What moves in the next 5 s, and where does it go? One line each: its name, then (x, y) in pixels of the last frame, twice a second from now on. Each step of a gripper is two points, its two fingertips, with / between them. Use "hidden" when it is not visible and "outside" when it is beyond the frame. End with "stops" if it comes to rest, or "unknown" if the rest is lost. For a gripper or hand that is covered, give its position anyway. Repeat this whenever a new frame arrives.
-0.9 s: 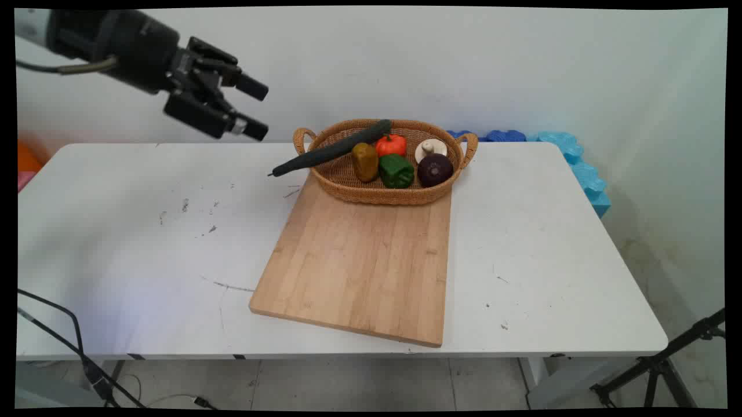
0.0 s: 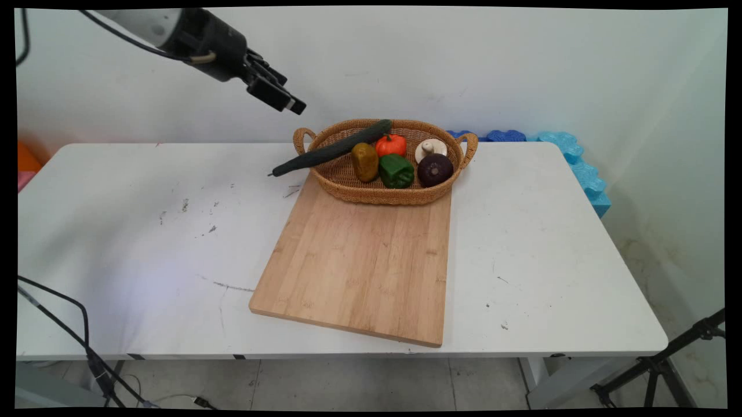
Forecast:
dark green cucumber: (334, 149) (334, 149) (334, 149) (334, 149) (334, 147) (335, 141) (336, 135) (336, 113) (325, 116) (312, 150) (306, 201)
black robot gripper: (301, 111)/(303, 107) (307, 125)/(308, 120) (312, 138)/(314, 134) (321, 149)/(322, 142) (326, 153)/(327, 145) (327, 148)/(328, 139) (328, 143)/(329, 134) (323, 121)/(325, 110) (308, 126)/(311, 113) (291, 162)/(294, 146) (285, 211)/(290, 194)

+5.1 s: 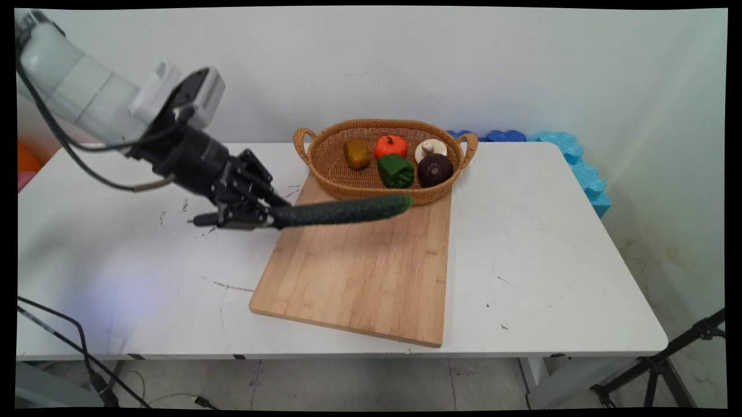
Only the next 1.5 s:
dark green cucumber: (305, 214) (308, 245) (318, 260) (328, 274)
black robot gripper: (284, 225)/(289, 207) (288, 255)/(293, 238) (299, 270)/(303, 253) (310, 284)/(314, 267)

